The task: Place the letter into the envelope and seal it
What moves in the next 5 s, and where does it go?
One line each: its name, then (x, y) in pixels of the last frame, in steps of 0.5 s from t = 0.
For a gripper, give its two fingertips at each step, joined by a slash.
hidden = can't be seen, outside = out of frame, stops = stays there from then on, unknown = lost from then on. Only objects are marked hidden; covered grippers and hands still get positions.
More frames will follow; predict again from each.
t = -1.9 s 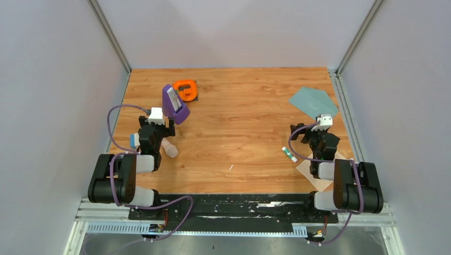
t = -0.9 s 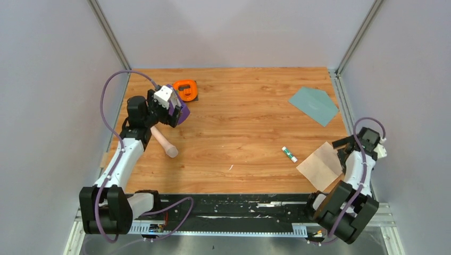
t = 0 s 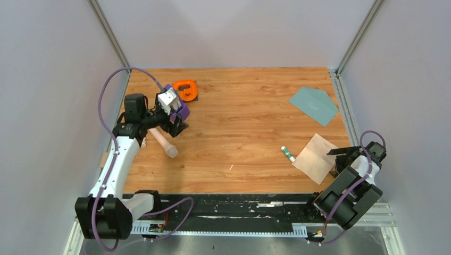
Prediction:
cream paper letter: (316, 158) (312, 154) (311, 154) (311, 154) (311, 153) (305, 152) (303, 152) (302, 152) (302, 143) (297, 104) (246, 124)
green and white glue stick: (288, 154) (285, 155) (285, 155) (285, 155) (284, 155) (280, 155) (277, 155) stops
robot's left gripper: (175, 111)/(188, 125) (175, 112)/(188, 125) (175, 112)/(188, 125) (175, 112)/(187, 125) (174, 111)/(186, 124) (174, 112)/(186, 125) (174, 112)/(186, 125) (173, 112)/(186, 125) (172, 112)/(185, 125) (169, 107)/(182, 120) (164, 109)/(179, 121)
robot's right gripper: (328, 154)/(330, 170) (322, 154)/(322, 155) (324, 145)/(328, 163) (327, 144)/(332, 163) (323, 143)/(327, 162) (318, 145)/(320, 160) (318, 141)/(321, 158) (317, 141)/(319, 154) (318, 147)/(318, 148) (298, 94)/(298, 94) (231, 128)/(231, 128)

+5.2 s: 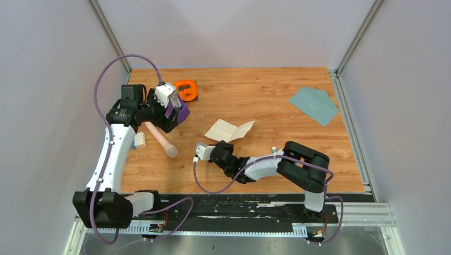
cream paper letter: (229, 131) (225, 138) (225, 138) (225, 138) (226, 144) (227, 156) (226, 149) (225, 146) (224, 149) (221, 155) (220, 153)
robot's left gripper: (164, 111)/(178, 123) (173, 117)/(186, 130) (182, 130)/(192, 144) (187, 140)/(194, 156) (191, 139)/(198, 156) (210, 145)/(209, 165) (223, 150)/(219, 171) (224, 151)/(222, 167) (221, 153)/(221, 153) (219, 168)/(219, 168) (215, 163)/(215, 163)
robot's right gripper: (222, 141)/(223, 141) (207, 166)/(215, 147) (239, 125)/(257, 120) (236, 127)/(249, 126) (243, 144)/(243, 144) (239, 148)/(239, 149) (239, 144)/(239, 144) (239, 140)/(239, 141) (239, 143)/(242, 149) (238, 144)/(239, 144) (228, 159)/(228, 159)

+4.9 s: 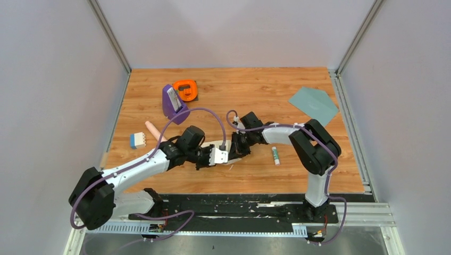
cream paper letter: (221, 153) (220, 152) (220, 151) (220, 149) (219, 150) (218, 149) (218, 149) (218, 149) (218, 149) (217, 145) (215, 140)
robot's left gripper: (217, 164)/(217, 164) (209, 152)/(209, 154) (209, 147)/(209, 147) (211, 149)/(211, 149) (208, 146)/(210, 150) (202, 128)/(210, 145) (207, 145)/(207, 164) (208, 142)/(208, 160) (210, 141)/(210, 160) (217, 136)/(216, 154) (219, 137)/(217, 151)
robot's right gripper: (228, 159)/(228, 159) (227, 159)/(228, 159) (228, 157)/(229, 157) (236, 140)/(242, 140) (231, 145)/(232, 145) (230, 148)/(230, 148) (229, 149)/(229, 149) (227, 133)/(239, 138) (225, 137)/(234, 141) (225, 140)/(230, 144) (224, 141)/(229, 145)

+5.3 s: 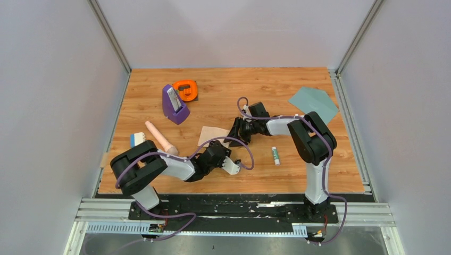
cream paper letter: (214, 138) (217, 130) (224, 131) (225, 147) (227, 151) (228, 145) (229, 139) (227, 135) (225, 128) (225, 123) (227, 121)
robot's left gripper: (218, 141)/(217, 147) (218, 138)/(218, 138) (222, 129)/(222, 129) (222, 147)/(222, 147) (226, 147)/(226, 147) (220, 132)/(222, 147) (217, 127)/(220, 142) (221, 135)/(221, 135) (225, 123)/(225, 123) (227, 124)/(227, 124) (230, 122)/(230, 122)
robot's right gripper: (224, 142)/(229, 145) (233, 136)/(241, 142) (246, 124)/(259, 124) (246, 152)/(251, 132) (234, 152)/(236, 136) (236, 138)/(236, 137) (239, 134)/(239, 133) (240, 130)/(240, 129) (230, 137)/(236, 124) (223, 135)/(233, 119) (221, 129)/(232, 116)

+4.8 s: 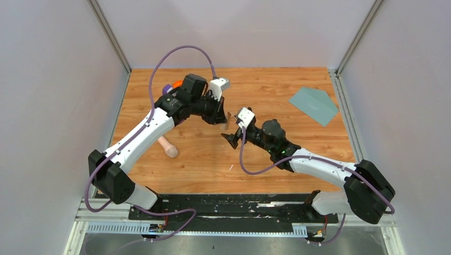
cream paper letter: (226, 121) (228, 121) (228, 121) (229, 123) (229, 127) (228, 128) (227, 128) (226, 130) (224, 134) stops
robot's left gripper: (227, 121)/(227, 121) (230, 119)/(230, 119) (226, 116)/(232, 118) (215, 108)/(222, 123) (220, 125)/(221, 132) (225, 131)/(225, 132) (224, 132)/(224, 132) (223, 134)/(223, 134) (221, 139)/(221, 139) (219, 132)/(221, 144) (225, 131)/(225, 132)
robot's right gripper: (222, 134)/(233, 117) (223, 126)/(230, 118) (228, 124)/(228, 123) (230, 128)/(230, 128) (225, 134)/(225, 134) (224, 134)/(225, 133) (232, 125)/(236, 116) (231, 129)/(233, 122) (231, 131)/(231, 129) (231, 135)/(231, 134) (230, 135)/(230, 135)

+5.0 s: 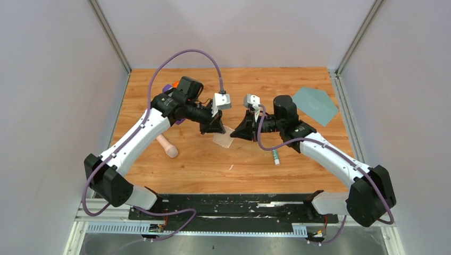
cream paper letter: (224, 137) (226, 136) (228, 131) (230, 130) (230, 131) (229, 130) (226, 125) (212, 120) (209, 116) (208, 119) (207, 120)
robot's left gripper: (225, 131)/(225, 131) (223, 127)/(224, 137) (223, 136)/(223, 136) (220, 138)/(220, 138) (219, 122)/(221, 137) (226, 124)/(227, 130) (224, 122)/(224, 122) (208, 118)/(208, 118) stops
robot's right gripper: (230, 135)/(230, 135) (233, 132)/(233, 131) (236, 130)/(236, 129) (238, 127)/(238, 127) (238, 128)/(238, 127) (237, 128)/(237, 128) (238, 130)/(243, 112) (311, 79)/(330, 84) (322, 92)/(339, 93) (321, 96)/(333, 95) (325, 95)/(325, 95)

